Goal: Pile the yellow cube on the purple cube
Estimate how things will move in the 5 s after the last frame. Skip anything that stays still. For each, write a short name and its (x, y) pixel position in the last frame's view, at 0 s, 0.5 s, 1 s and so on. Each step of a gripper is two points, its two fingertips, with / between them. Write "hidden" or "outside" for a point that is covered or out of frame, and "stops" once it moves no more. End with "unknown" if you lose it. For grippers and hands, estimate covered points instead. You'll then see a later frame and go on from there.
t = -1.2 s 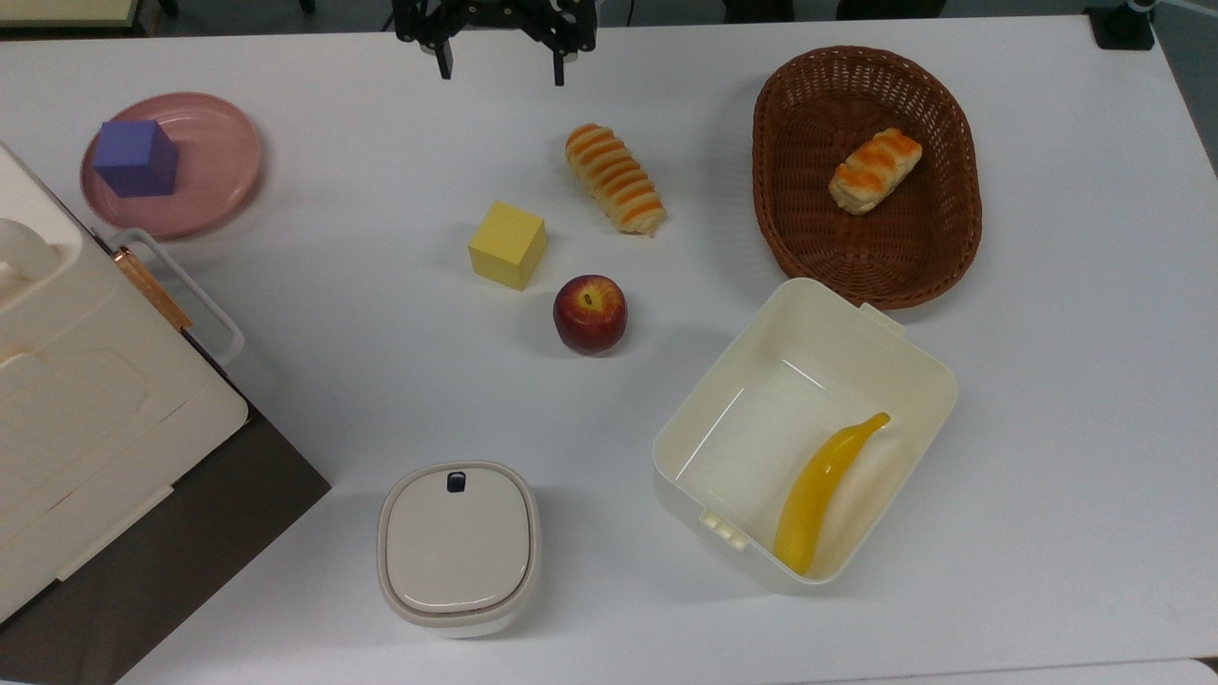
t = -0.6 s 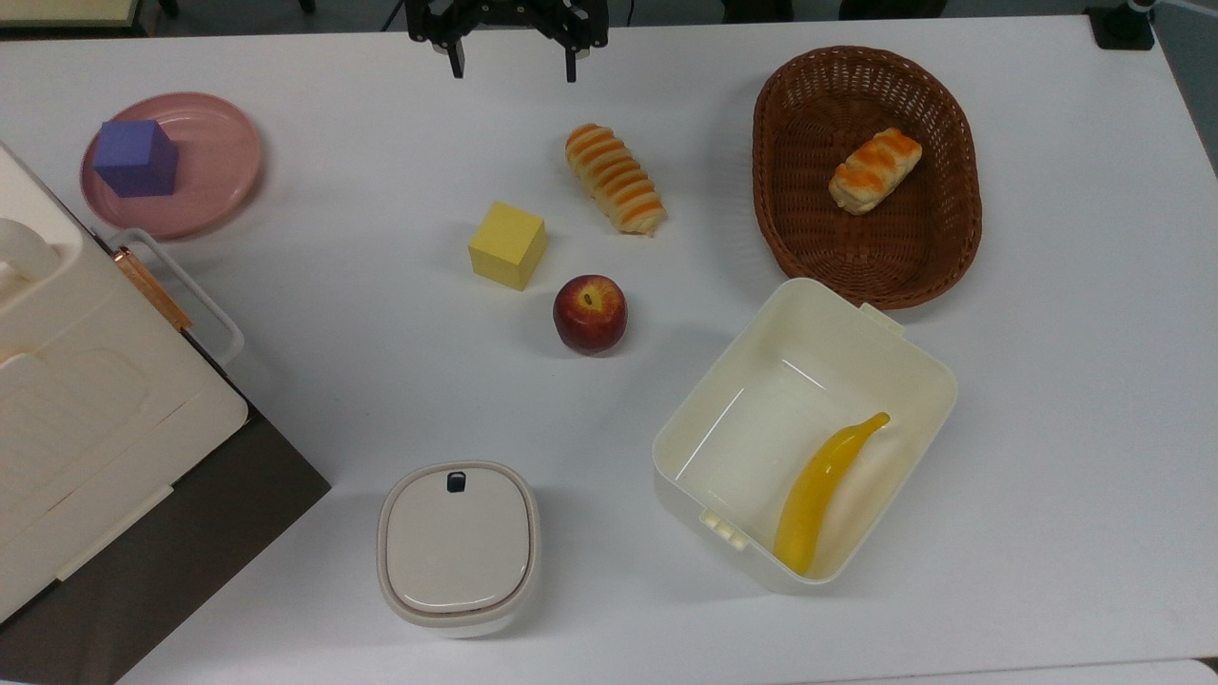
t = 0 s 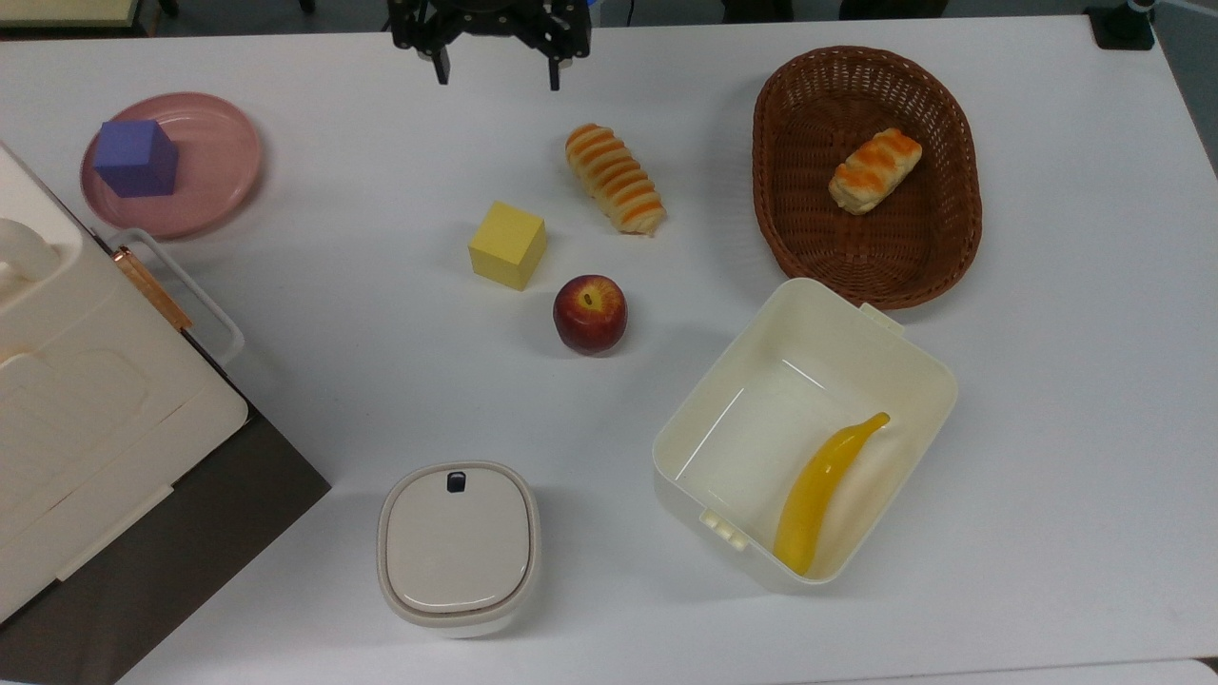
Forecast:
yellow cube: (508, 245) (508, 245) (508, 245) (508, 245) (508, 245) (504, 245) (471, 236) (409, 216) (319, 189) (222, 149) (135, 112)
gripper: (448, 75)/(550, 81) (428, 117)/(521, 138) (448, 151)/(530, 181) (467, 198)/(543, 227) (467, 216)/(541, 245) (474, 229)/(538, 253) (476, 236)/(522, 252) (393, 210)/(444, 219) (298, 186)/(353, 187) (185, 142)/(240, 137) (117, 108)/(171, 105)

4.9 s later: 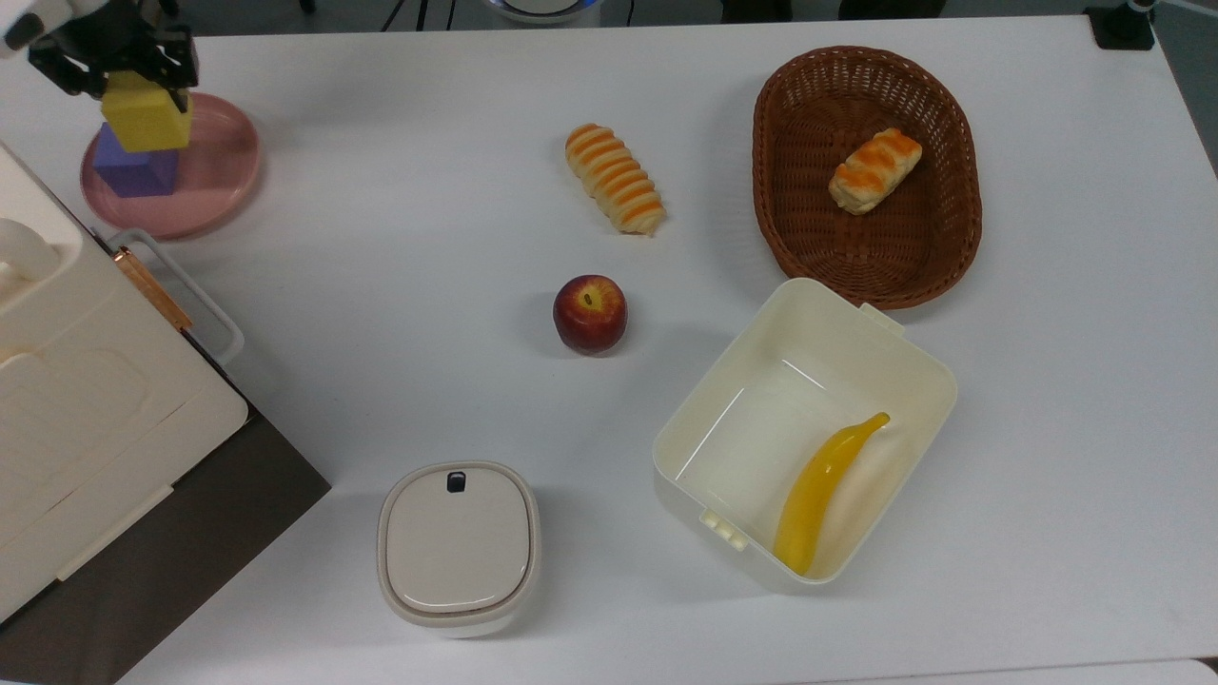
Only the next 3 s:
yellow cube: (145, 112) (97, 110) (85, 102) (106, 124) stops
gripper: (130, 112)/(184, 109) (77, 110)/(132, 108) (64, 99)/(116, 93) (94, 127)/(144, 121) (72, 124)/(154, 117) (46, 109)/(132, 102) (129, 142)/(219, 141)

